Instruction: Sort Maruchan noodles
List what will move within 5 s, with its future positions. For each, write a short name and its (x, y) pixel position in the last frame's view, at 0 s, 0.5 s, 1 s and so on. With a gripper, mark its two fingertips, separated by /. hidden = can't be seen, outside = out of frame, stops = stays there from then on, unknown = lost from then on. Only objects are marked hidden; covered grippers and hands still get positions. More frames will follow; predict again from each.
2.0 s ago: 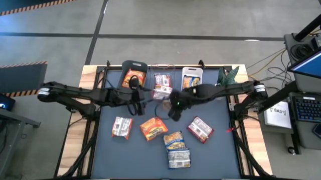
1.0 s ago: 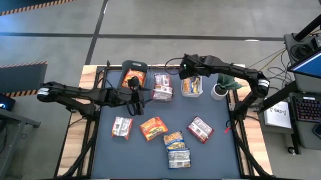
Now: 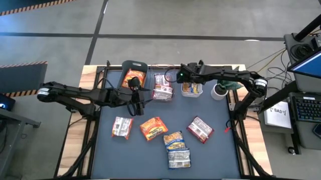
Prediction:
robot's left gripper: (150, 90)/(152, 98) (151, 90)/(152, 98) (151, 90)/(152, 98) (151, 90)/(152, 98) (151, 90)/(152, 98) (151, 90)/(152, 98) (151, 90)/(152, 98) (150, 91)/(152, 99) (152, 96)/(152, 104) (152, 115)/(151, 123) (153, 122)/(153, 130)
robot's right gripper: (187, 77)/(190, 77) (186, 78)/(191, 77) (190, 74)/(195, 74) (192, 74)/(194, 74) (196, 76)/(196, 76) (196, 80)/(196, 80) (188, 78)/(188, 78) (186, 78)/(186, 78) (178, 99)/(178, 99) (179, 116)/(179, 116) (181, 116)/(181, 116)

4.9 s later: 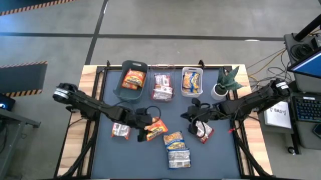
robot's left gripper: (152, 124)/(152, 131) (154, 117)/(155, 124) (149, 122)/(149, 128) (144, 132)/(144, 134) (145, 134)/(145, 135) (144, 135)/(145, 136) (143, 135)/(143, 136) (144, 135)/(144, 136) (144, 135)/(144, 136) (144, 135)/(145, 136) (144, 132)/(144, 133)
robot's right gripper: (181, 116)/(181, 116) (178, 119)/(178, 119) (167, 120)/(167, 120) (161, 121)/(161, 121) (159, 125)/(162, 120) (157, 128)/(161, 121) (153, 129)/(158, 122) (151, 132)/(155, 125) stops

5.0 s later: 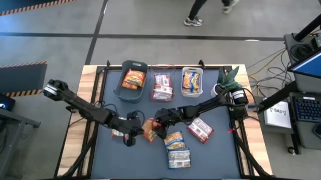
orange noodle packet: (151, 130) (151, 132) (152, 135) (153, 135) (153, 134) (152, 132) (141, 106) (135, 82) (132, 83) (131, 85) (130, 86)
robot's left gripper: (144, 132)/(144, 133) (144, 123)/(145, 129) (147, 125)/(148, 134) (151, 129)/(151, 136) (151, 133)/(151, 135) (150, 130)/(150, 132) (136, 104)/(137, 106) (130, 82)/(131, 84) (128, 83)/(129, 84) (130, 86)/(130, 88) (130, 87)/(131, 89)
robot's right gripper: (152, 130)/(153, 125) (153, 133)/(154, 128) (153, 134)/(153, 128) (153, 134)/(153, 129) (153, 136)/(153, 130) (161, 132)/(160, 123) (169, 128)/(167, 119) (169, 128)/(167, 119) (168, 125)/(167, 116) stops

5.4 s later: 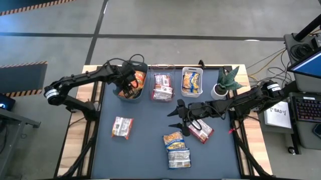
robot's left gripper: (128, 84)/(130, 89) (131, 80)/(131, 81) (130, 83)/(130, 83) (127, 88)/(127, 88) (129, 84)/(129, 84) (143, 89)/(143, 89) (161, 111)/(161, 111) (170, 118)/(170, 118) (171, 121)/(171, 121) stops
robot's right gripper: (168, 126)/(167, 117) (168, 124)/(167, 115) (168, 124)/(167, 115) (168, 124)/(167, 115) (169, 122)/(170, 114) (184, 130)/(188, 125) (203, 138)/(208, 134) (199, 126)/(200, 126) (195, 126)/(195, 126) (193, 125)/(193, 125) (184, 127)/(184, 127)

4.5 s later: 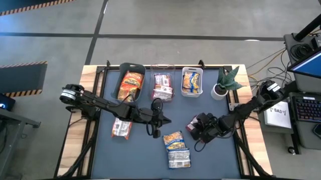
robot's left gripper: (171, 122)/(171, 122) (172, 122)/(172, 122) (184, 127)/(184, 127) (193, 129)/(193, 129) (188, 128)/(188, 128) stops
robot's right gripper: (193, 125)/(193, 125) (184, 127)/(184, 127) (203, 129)/(203, 129) (212, 130)/(212, 129) (211, 131)/(216, 127) (205, 133)/(210, 129) (205, 128)/(210, 126) (208, 125)/(213, 123) (205, 126)/(209, 125) (199, 127)/(203, 126) (198, 126)/(200, 126)

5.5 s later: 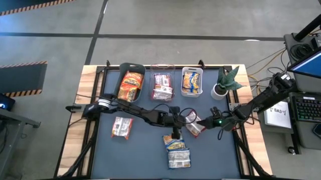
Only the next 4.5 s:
dark red noodle packet: (194, 123) (191, 119) (183, 107) (173, 91) (167, 80) (163, 75) (163, 79) (163, 82) stops
robot's left gripper: (184, 123)/(184, 123) (172, 110)/(172, 110) (152, 99)/(152, 99) (147, 97)/(147, 97) stops
robot's right gripper: (197, 123)/(198, 123) (196, 121)/(197, 120) (188, 110)/(189, 107) (171, 89)/(173, 86) (166, 77)/(169, 75) (164, 76)/(167, 74) (158, 79)/(163, 75) (153, 81)/(157, 78) (156, 75)/(156, 75) (159, 72)/(159, 72)

